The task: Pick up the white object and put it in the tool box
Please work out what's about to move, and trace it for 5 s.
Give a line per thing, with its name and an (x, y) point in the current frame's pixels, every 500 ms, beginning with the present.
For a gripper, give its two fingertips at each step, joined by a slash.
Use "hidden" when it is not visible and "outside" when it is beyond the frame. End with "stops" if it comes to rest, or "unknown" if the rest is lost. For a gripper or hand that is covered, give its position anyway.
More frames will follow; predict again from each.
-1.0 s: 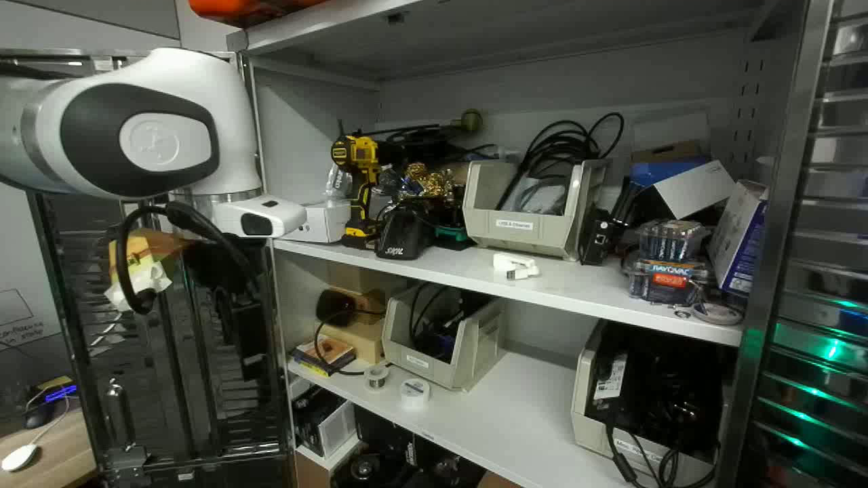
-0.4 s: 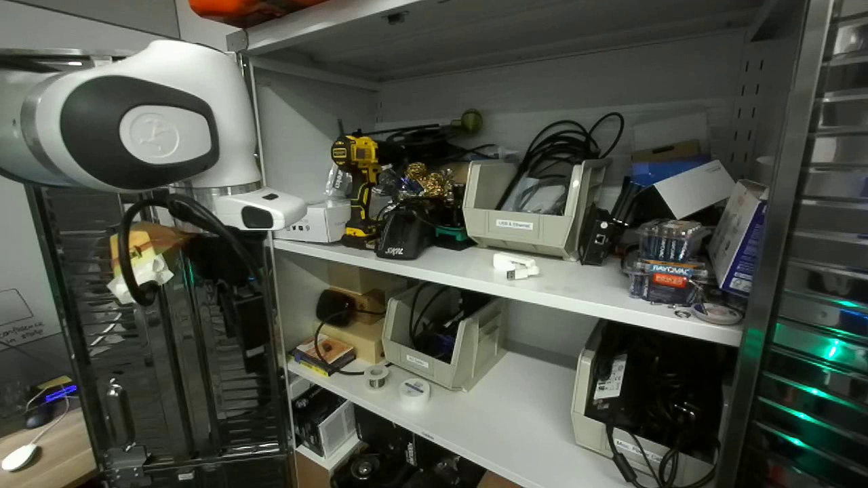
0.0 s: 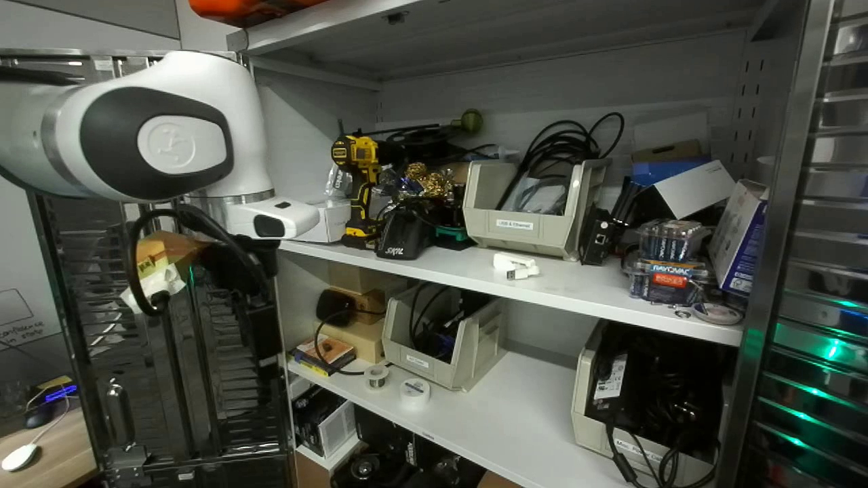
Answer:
small white plastic adapter: (515, 266) (515, 266) (515, 266) (515, 266) (516, 266) (517, 266) (518, 266) (517, 266) (512, 262) (496, 238) (506, 178)
gripper: (269, 375)/(251, 343) (360, 365)/(346, 331) (433, 312)/(422, 283) (469, 282)/(469, 251) (492, 266)/(498, 237) (508, 272)/(515, 245) (508, 267)/(515, 243) (505, 277)/(507, 264) (503, 272)/(504, 266) (487, 248)/(487, 243) (500, 191)/(498, 185)

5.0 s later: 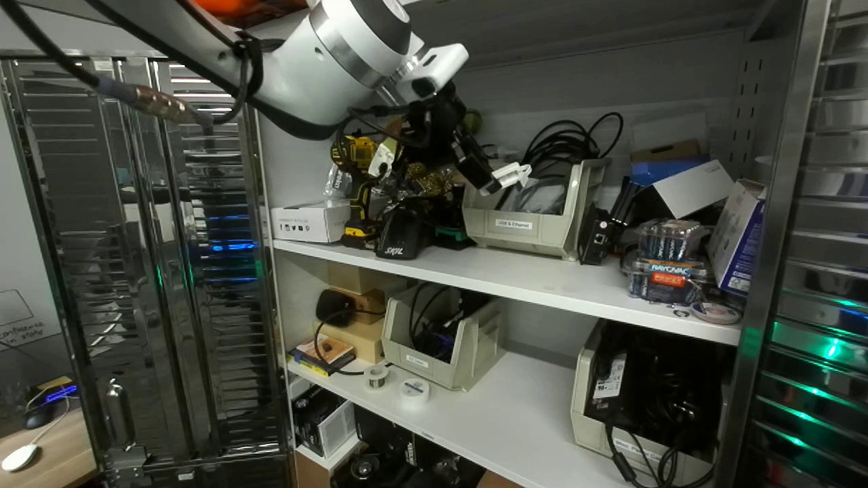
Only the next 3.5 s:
small white plastic adapter: (506, 178) (531, 183) (536, 189) (538, 196) stops
gripper: (500, 191)/(498, 185) (527, 195)/(524, 188) (534, 168)/(532, 160) (536, 182)/(530, 160) (518, 198)/(514, 166) (472, 192)/(468, 163) (388, 231)/(392, 200) (327, 205)/(329, 178)

